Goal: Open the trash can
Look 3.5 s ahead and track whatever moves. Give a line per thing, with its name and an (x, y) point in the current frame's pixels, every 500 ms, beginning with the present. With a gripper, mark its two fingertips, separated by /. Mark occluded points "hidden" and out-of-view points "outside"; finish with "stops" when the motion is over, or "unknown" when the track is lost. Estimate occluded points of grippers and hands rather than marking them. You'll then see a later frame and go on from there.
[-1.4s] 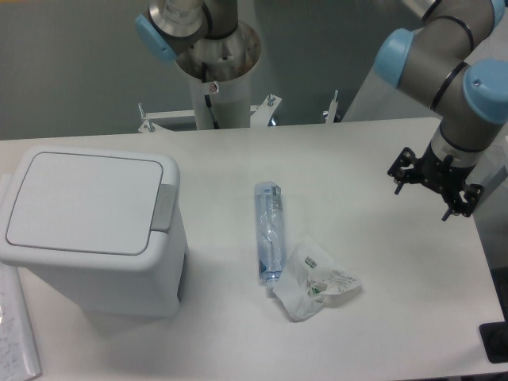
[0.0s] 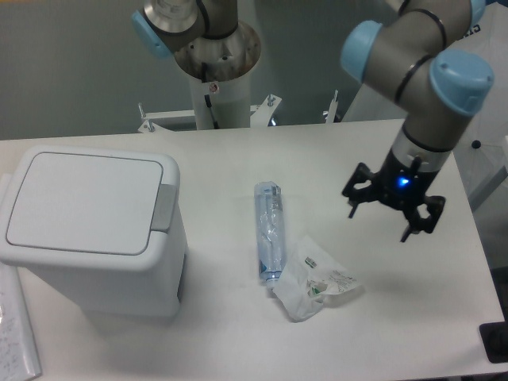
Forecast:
white trash can lid: (85, 203) (85, 203) (85, 203) (85, 203) (80, 198) (59, 178) (40, 174) (21, 170)
gripper: (404, 235)/(357, 215) (318, 255)/(269, 224) (262, 245)/(210, 214) (230, 224)/(177, 195) (221, 235)/(169, 206) (215, 238)/(164, 210) (223, 235)/(169, 206) (317, 244)/(259, 230)

